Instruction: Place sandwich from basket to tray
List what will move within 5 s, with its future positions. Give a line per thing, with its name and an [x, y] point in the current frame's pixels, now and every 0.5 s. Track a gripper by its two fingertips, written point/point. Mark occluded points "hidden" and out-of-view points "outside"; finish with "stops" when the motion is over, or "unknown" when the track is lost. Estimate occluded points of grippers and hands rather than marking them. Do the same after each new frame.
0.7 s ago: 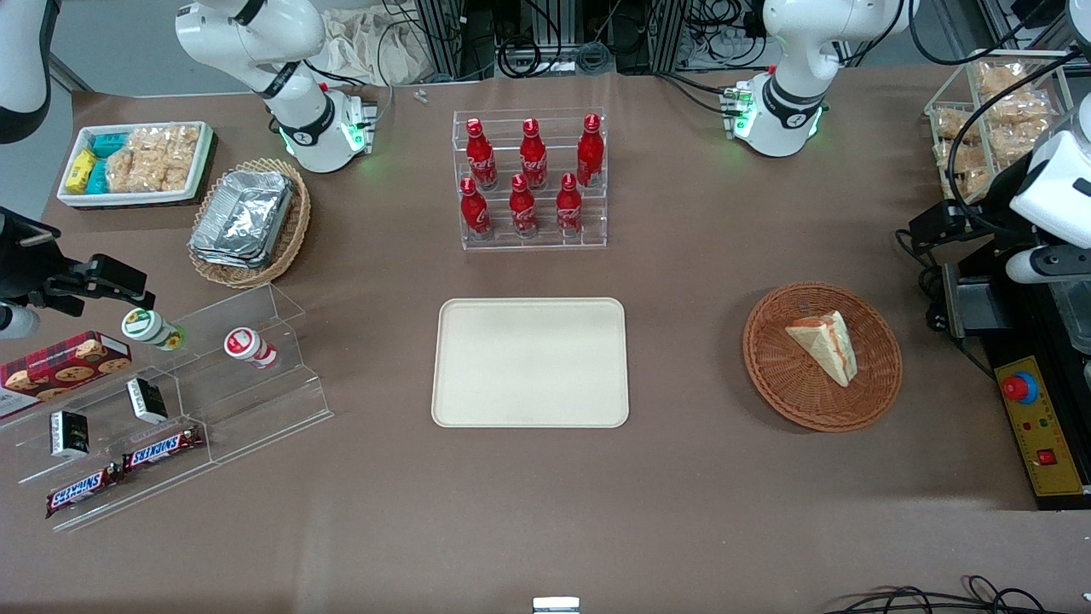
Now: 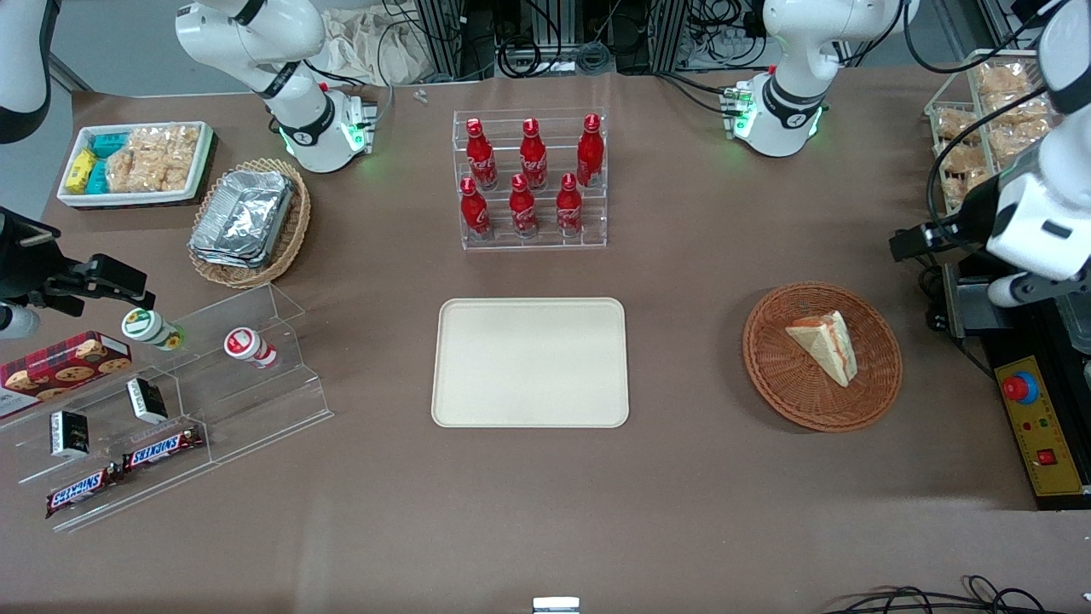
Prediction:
wrapped triangular sandwich: [827, 345] [827, 345] [827, 345] [827, 345] [827, 345] [838, 331] [855, 304] [763, 304] [660, 325] [607, 348] [600, 353]
gripper: [898, 266]/[964, 248] [890, 313]/[937, 282] [854, 340]/[887, 306] [830, 352]/[859, 320] [819, 358]/[846, 328] [830, 348]/[840, 336] [859, 303]/[867, 297] [749, 282]/[760, 280] [654, 305]/[664, 305] [609, 338]/[618, 337] [595, 348]/[608, 348]

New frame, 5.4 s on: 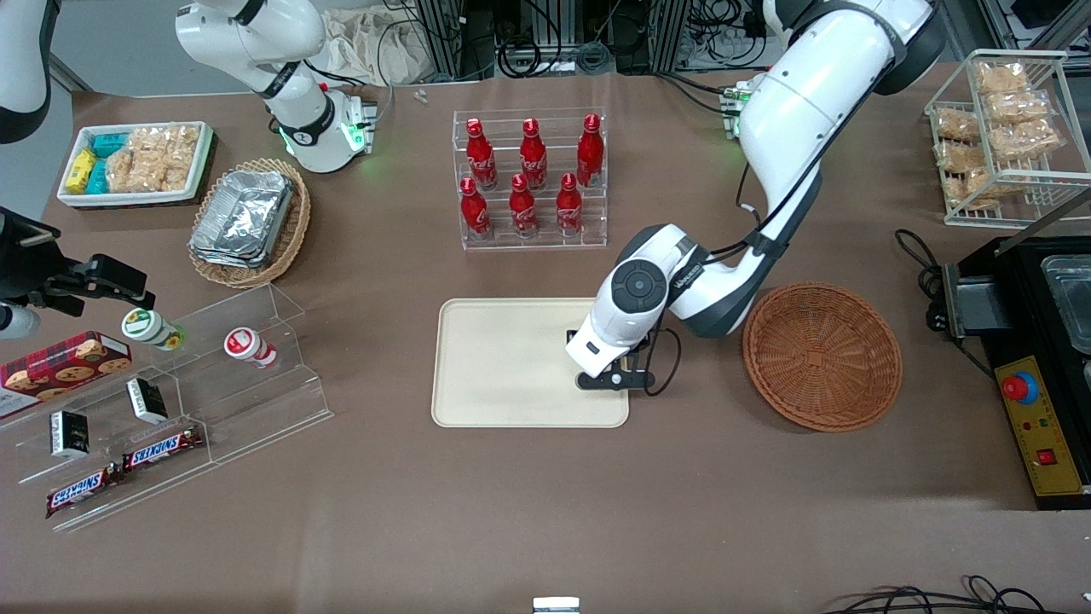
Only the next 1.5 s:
gripper: [582, 356]/[619, 355] [648, 343]/[705, 336] [771, 308]/[835, 307] [856, 259]/[926, 263]

